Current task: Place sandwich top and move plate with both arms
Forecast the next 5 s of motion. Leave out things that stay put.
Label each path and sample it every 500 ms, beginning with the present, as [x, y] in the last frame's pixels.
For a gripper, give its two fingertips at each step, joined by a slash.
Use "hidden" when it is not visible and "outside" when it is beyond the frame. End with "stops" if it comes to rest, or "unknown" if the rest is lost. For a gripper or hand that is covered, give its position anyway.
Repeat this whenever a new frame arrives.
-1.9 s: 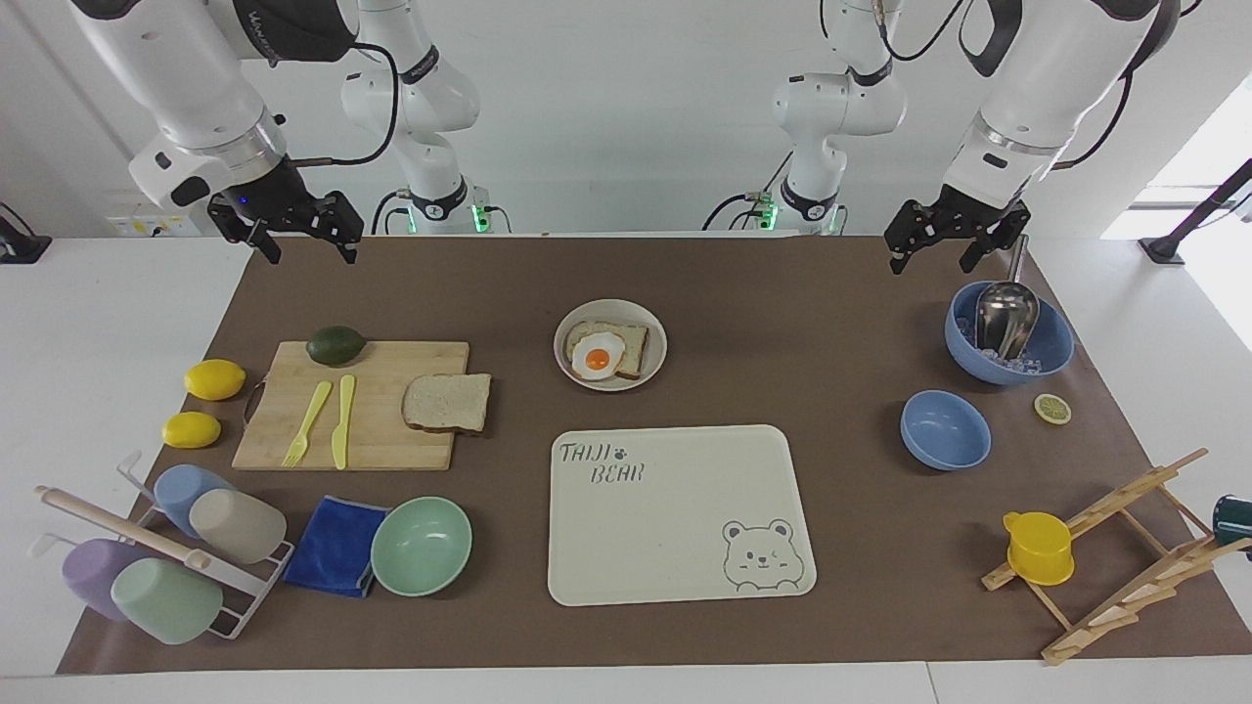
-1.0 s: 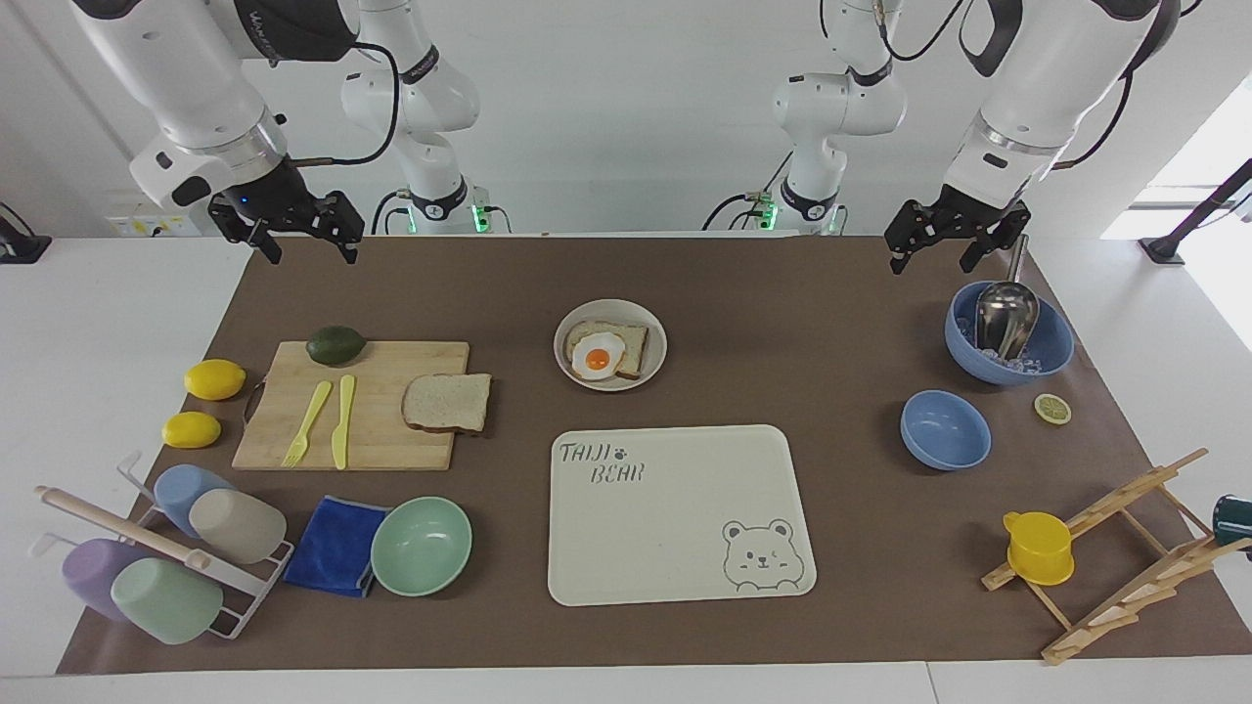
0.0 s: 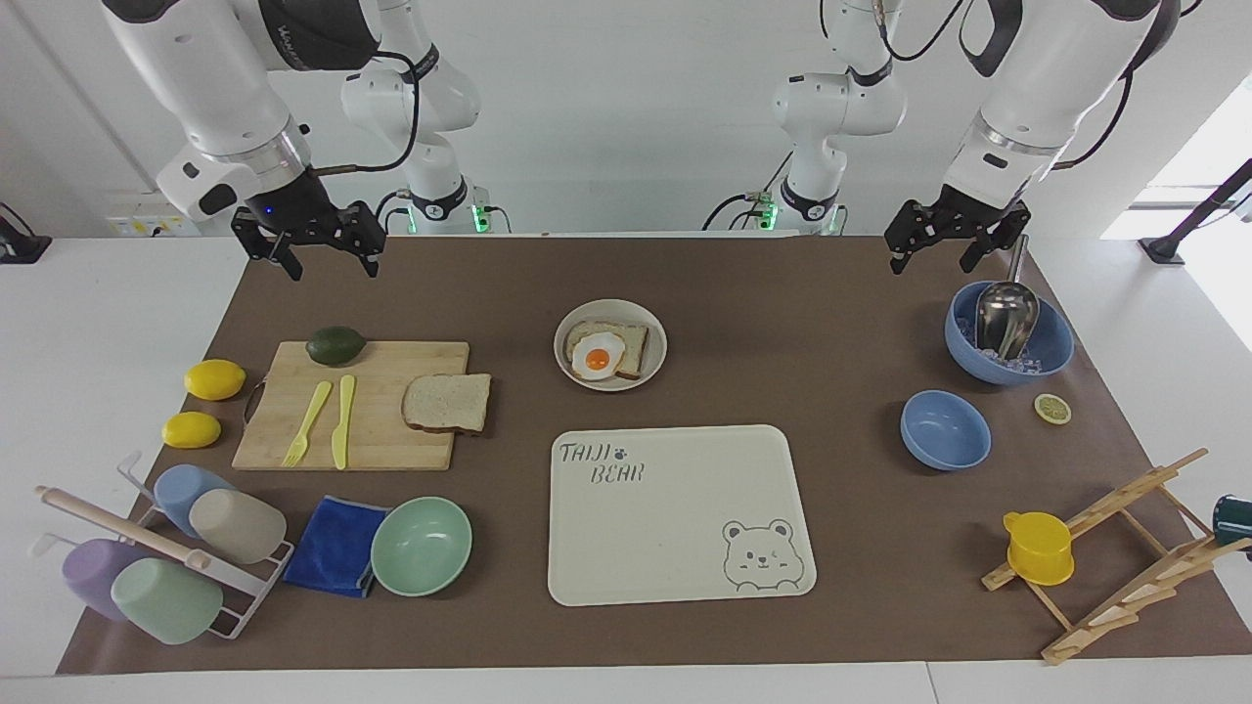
plain bread slice: [446, 403] [446, 403] [446, 403] [446, 403] [444, 403] [442, 403] [472, 390] [575, 344] [597, 346] [597, 344] [607, 330]
robot's right gripper: [332, 285]/[400, 279] [403, 338]/[469, 330] [462, 396]/[517, 395] [450, 411]/[502, 409] [449, 410]/[500, 407] [451, 405]/[486, 403] [467, 396]/[475, 395] [584, 340]/[589, 339] [608, 343]/[612, 343] [607, 337]/[612, 337] [616, 326]/[621, 325]

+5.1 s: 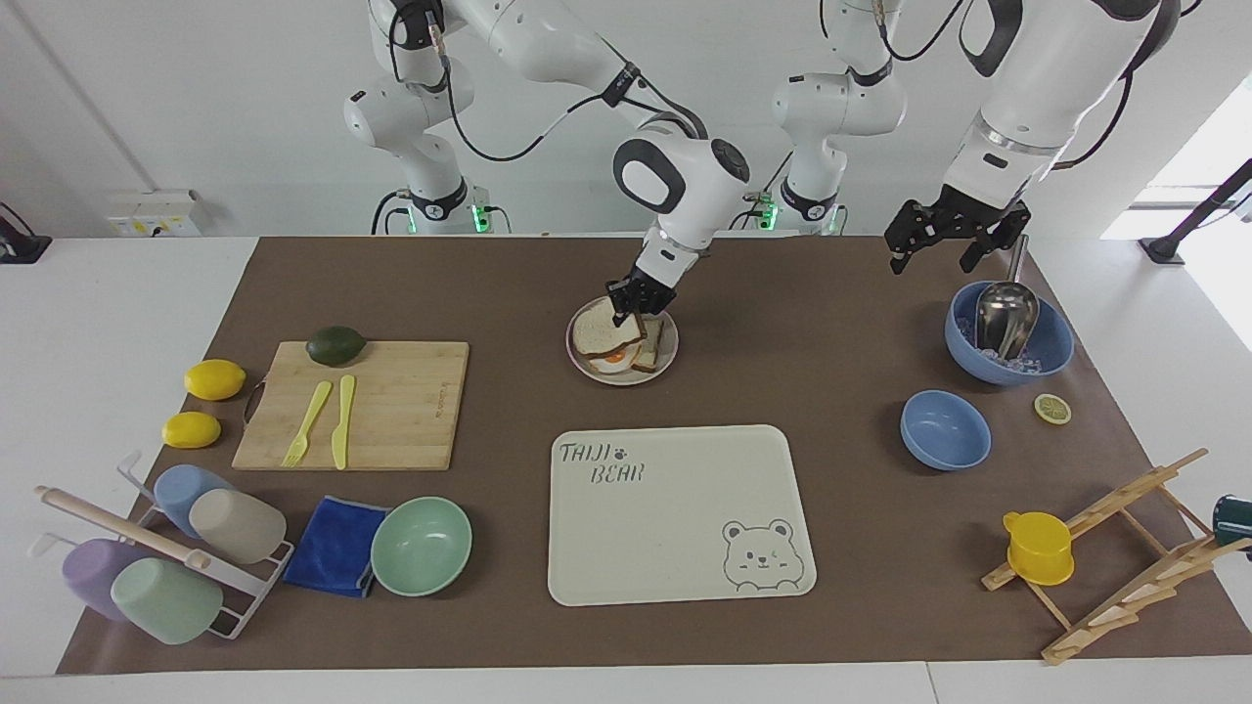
robot's left gripper: [900, 268]/[966, 265] [900, 268]/[966, 265] [900, 268]/[966, 265] [901, 268]/[966, 265] [901, 268]/[966, 265] [901, 268]/[966, 265] [900, 268]/[966, 265] [866, 279]/[929, 276] [773, 316]/[828, 313] [705, 342]/[755, 340] [679, 339]/[727, 339]
robot's right gripper: [616, 327]/[621, 326] [618, 331]/[647, 330] [555, 335]/[613, 334] [453, 298]/[518, 300] [352, 251]/[421, 251] [324, 257]/[393, 259] [317, 255]/[387, 258] [297, 255]/[366, 260] stops

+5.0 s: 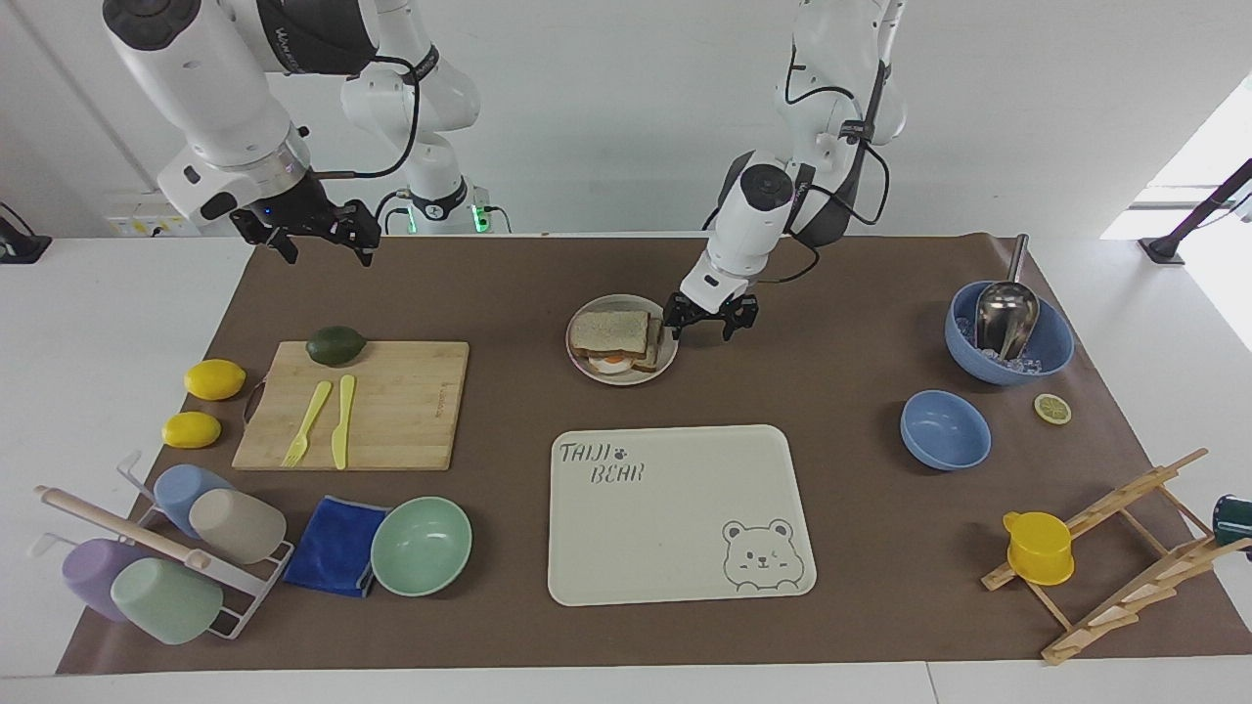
plain bread slice: [610, 332] [610, 332] [611, 332] [612, 332] [614, 334] [613, 339] [611, 344] [614, 351] [623, 361] [650, 401] [655, 468]
round white plate: [622, 340] [622, 340] [622, 340] [624, 340] [626, 342] [626, 347] [625, 350] [629, 355] [637, 365] [664, 403] [669, 466]
darker bread slice: [620, 342] [620, 342] [620, 342] [622, 342] [624, 344] [624, 349] [623, 354] [627, 359] [637, 368] [664, 407] [669, 472]
fried egg: [610, 350] [610, 350] [611, 350] [612, 350] [614, 353] [616, 360] [616, 366] [621, 372] [631, 384] [660, 427] [667, 496]
robot's left gripper: [677, 339]/[724, 339] [673, 346]/[711, 346] [669, 346]/[699, 347] [672, 350]/[684, 351] [675, 350]/[678, 350] [676, 352]/[679, 352] [674, 351]/[677, 351] [682, 353]/[685, 353] [691, 355]/[694, 355] [724, 392]/[726, 392] [729, 452]/[731, 451]

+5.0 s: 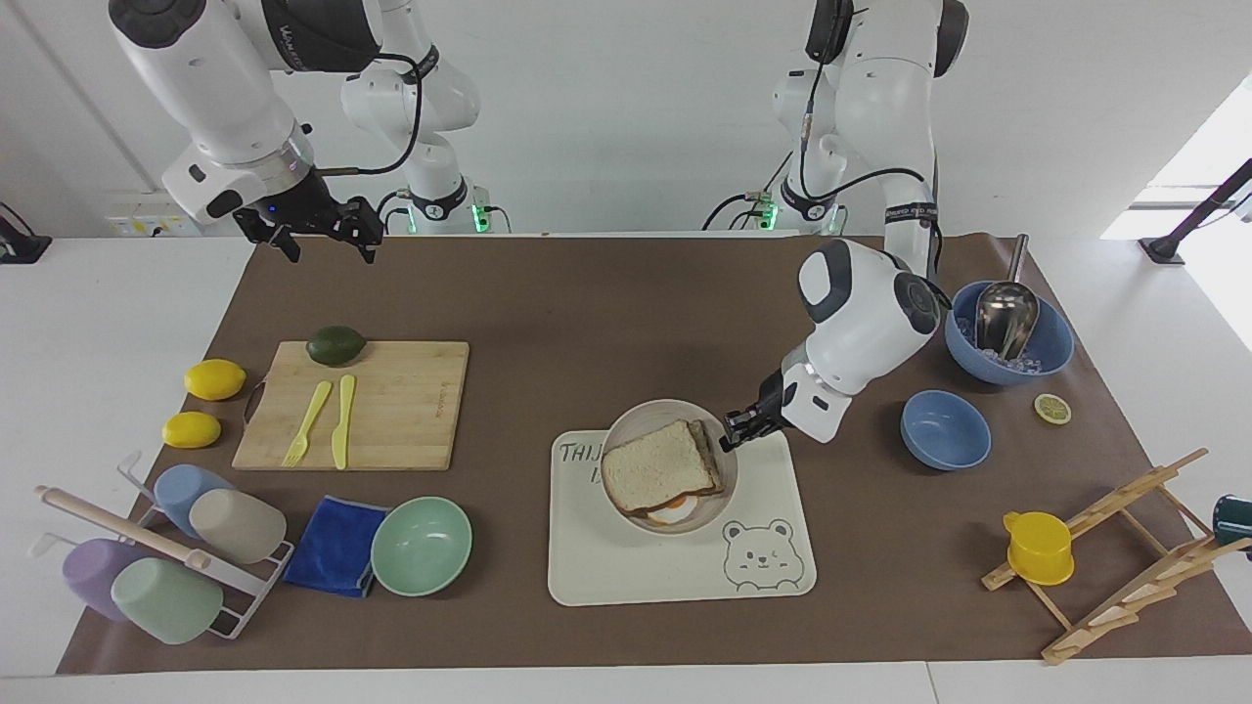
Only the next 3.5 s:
plain bread slice: [655, 467] [661, 493] stops
round white plate: [669, 465] [673, 493] stops
darker bread slice: [669, 471] [673, 497] stops
robot's left gripper: [728, 450]/[730, 450] [732, 476]/[734, 475] [730, 480]/[733, 480] [754, 485]/[786, 480] [839, 424]/[894, 417] [901, 333]/[961, 324] [897, 268]/[960, 266] [893, 275]/[956, 273]

